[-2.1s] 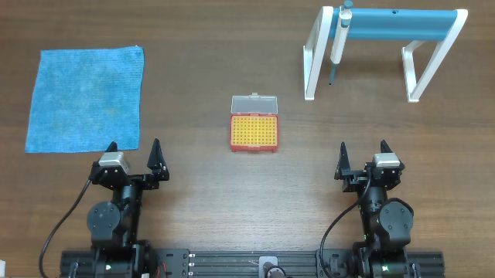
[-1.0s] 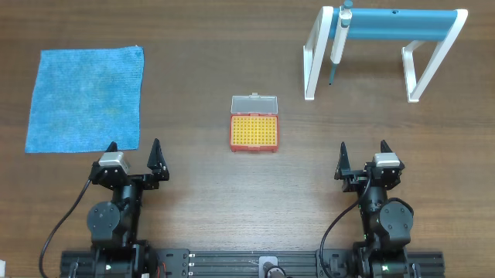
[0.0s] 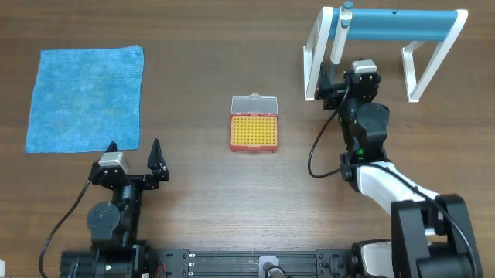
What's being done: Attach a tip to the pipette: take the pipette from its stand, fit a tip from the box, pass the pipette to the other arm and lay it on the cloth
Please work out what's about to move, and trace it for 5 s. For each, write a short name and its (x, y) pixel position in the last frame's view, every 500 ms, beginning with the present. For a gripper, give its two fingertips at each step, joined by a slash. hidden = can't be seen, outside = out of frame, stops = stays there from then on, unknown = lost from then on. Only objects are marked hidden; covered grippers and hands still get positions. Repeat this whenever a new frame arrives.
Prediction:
white and blue pipette: (340, 39) (340, 39) (340, 39) (341, 39) (341, 39) (348, 37) (355, 34) (357, 32) (348, 51) (280, 97) (261, 100)
robot's right gripper: (325, 62)/(359, 59) (335, 52)/(369, 52) (332, 48)/(366, 48) (332, 46)/(365, 46) (333, 43)/(366, 43) (346, 42)/(352, 42) (348, 40)/(353, 40) (350, 38)/(354, 38) (339, 55)/(343, 54) (267, 98)/(270, 94) (240, 103)/(242, 99)

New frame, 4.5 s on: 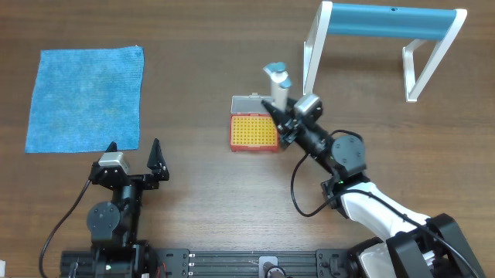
white and blue pipette: (280, 97) (261, 100) (247, 100) (241, 94) (244, 93) (243, 93) (243, 94) (241, 94) (241, 94) (243, 98) (244, 101)
robot's right gripper: (267, 98)/(270, 94) (240, 103)/(242, 99) (235, 99)/(238, 95) (232, 97)/(235, 94) (235, 96)/(238, 93) (235, 97)/(238, 93) (233, 98)/(236, 95) (233, 99)/(236, 96) (232, 98)/(235, 95) (235, 103)/(238, 99) (236, 105)/(239, 102)

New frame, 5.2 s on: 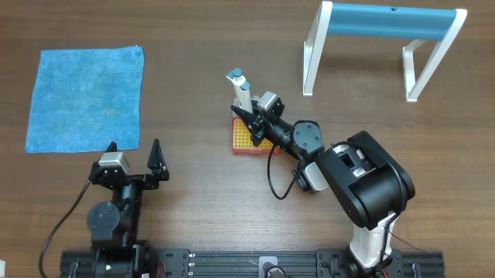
white and blue pipette: (244, 101) (241, 96) (245, 104) (249, 113) (252, 120) (254, 121) (255, 122) (252, 121) (247, 121) (242, 120) (232, 124)
yellow pipette tip: hidden hidden hidden hidden (281, 191) (277, 192) (272, 193) (268, 194) (264, 195) (259, 195) (255, 188)
robot's left gripper: (116, 143)/(156, 140) (116, 143)/(156, 140) (116, 143)/(156, 140) (116, 143)/(156, 140) (116, 143)/(156, 140) (171, 149)/(185, 151) (178, 144)/(174, 137) (228, 113)/(229, 101) (243, 101)/(243, 99) (247, 102)/(247, 102) (236, 107)/(237, 105)
robot's right gripper: (236, 105)/(239, 102) (233, 99)/(236, 96) (228, 88)/(231, 84) (240, 120)/(244, 118) (248, 139)/(252, 138) (248, 139)/(252, 139) (248, 139)/(251, 139) (241, 130)/(244, 130) (236, 136)/(239, 136) (232, 140)/(235, 139) (235, 137)/(259, 137)

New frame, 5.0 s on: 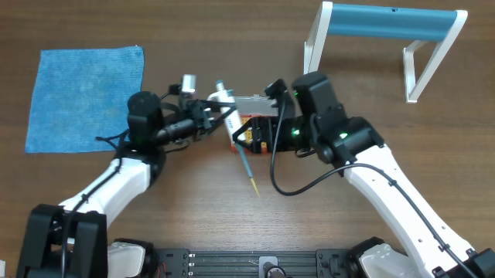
white and blue pipette: (232, 124) (160, 98) (87, 73) (73, 77) (75, 85) (86, 79) (84, 85) (79, 86) stops
yellow pipette tip: (255, 188) (181, 159) (106, 130) hidden hidden hidden hidden hidden hidden (67, 137) (67, 137)
robot's left gripper: (236, 107)/(237, 105) (162, 110)/(164, 106) (67, 57)/(72, 54) (66, 68)/(71, 67) (71, 70)/(77, 69) (82, 65)/(88, 65) (74, 71)/(96, 73) (61, 66)/(99, 68) (49, 23)/(97, 30) (14, 18)/(79, 17) (57, 177)/(117, 173)
robot's right gripper: (235, 137)/(259, 137) (253, 123)/(276, 123) (254, 122)/(277, 122) (254, 117)/(277, 120) (252, 107)/(274, 111) (251, 107)/(273, 111) (251, 107)/(273, 111) (251, 107)/(273, 111) (259, 93)/(285, 93) (319, 105)/(359, 100) (357, 166)/(398, 162)

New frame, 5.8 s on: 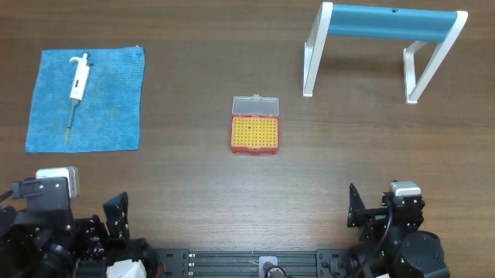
robot's left gripper: (67, 201)/(125, 195) (78, 202)/(134, 203) (74, 129)/(132, 133) (118, 133)/(163, 139) (125, 139)/(168, 144) stops
robot's right gripper: (355, 185)/(394, 183) (355, 189)/(393, 186) (355, 189)/(393, 186) (355, 189)/(393, 186) (355, 189)/(393, 186) (355, 189)/(393, 186) (380, 141)/(422, 147) (352, 142)/(387, 143) stops

